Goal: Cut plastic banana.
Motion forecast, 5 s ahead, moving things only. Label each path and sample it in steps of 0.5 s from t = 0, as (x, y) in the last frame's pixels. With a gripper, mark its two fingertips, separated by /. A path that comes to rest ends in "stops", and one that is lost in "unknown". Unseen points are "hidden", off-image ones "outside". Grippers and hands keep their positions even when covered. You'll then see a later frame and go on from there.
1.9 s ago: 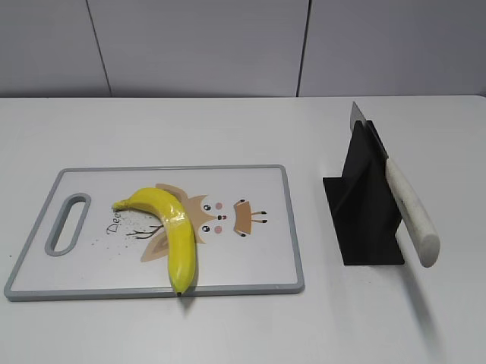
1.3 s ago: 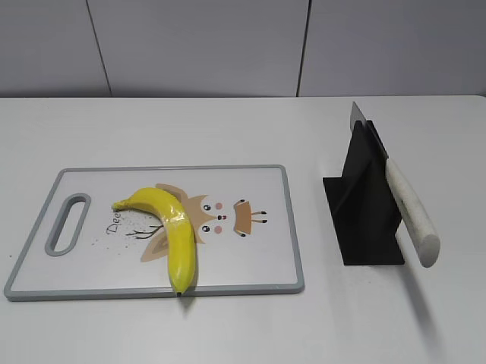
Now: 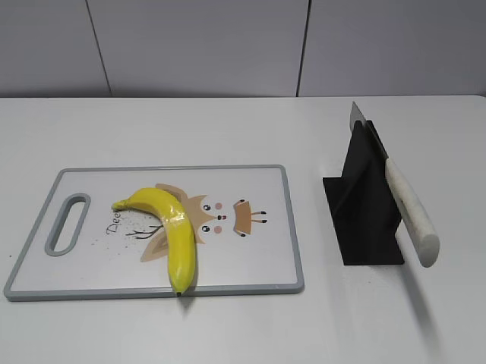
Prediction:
white-handled knife: (394, 182) (394, 182) (394, 182) (394, 182) (394, 182) (394, 181) (394, 180) (395, 179) (408, 145) (423, 106) (424, 82)
robot's right gripper: outside outside outside (405, 212)/(461, 203) (393, 221)/(445, 215) (387, 247)/(434, 238) (401, 242)/(419, 239) (401, 241)/(419, 239) (415, 208)/(434, 207) (437, 159)/(458, 159) (446, 129)/(468, 128)

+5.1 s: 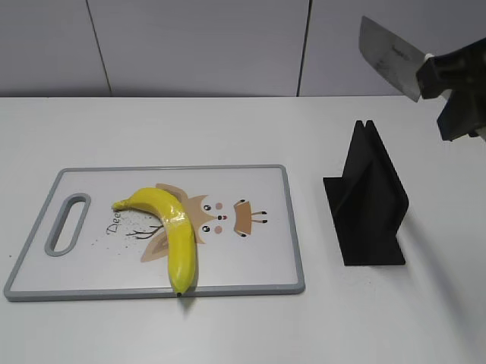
white-handled knife: (424, 79) (355, 71) (278, 107) (207, 136) (186, 142) (183, 144) (187, 173) (197, 209) (192, 183) (192, 163) (193, 147)
robot's left gripper: outside outside outside (1, 79)/(18, 140) (86, 125)/(88, 170) (94, 155)/(94, 158) (114, 185)/(114, 187) (134, 229)/(134, 231) (129, 216)/(130, 218) (97, 144)/(97, 145) (98, 118)/(103, 141)
robot's right gripper: (444, 130)/(465, 128) (398, 115)/(411, 104) (340, 135)/(344, 120) (302, 141)/(301, 128) (276, 146)/(274, 133) (272, 151)/(270, 138) (272, 178)/(270, 166) (278, 221)/(276, 211) (278, 211)/(276, 200) (284, 141)/(281, 128) (282, 139)/(280, 126)

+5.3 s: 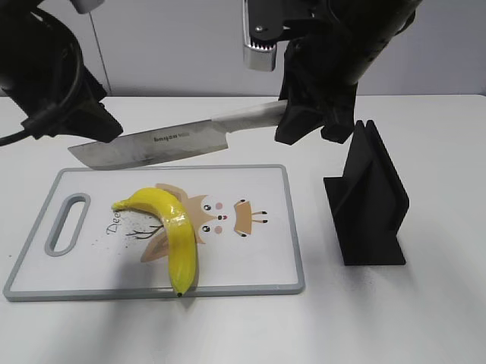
white-handled knife: (194, 137) (222, 122) (270, 108) (356, 93) (411, 96) (407, 129) (402, 162) (397, 181) (396, 185) stops
robot's left gripper: (101, 92)/(114, 138) outside/(21, 108) outside outside outside stops
robot's right gripper: (280, 138)/(279, 125) (282, 136)/(286, 126) (300, 140)/(312, 134) (356, 120)/(373, 119) (428, 143)/(447, 143) (428, 175)/(447, 174) (410, 202)/(428, 201) (402, 220)/(421, 220) (384, 211)/(444, 208) outside outside

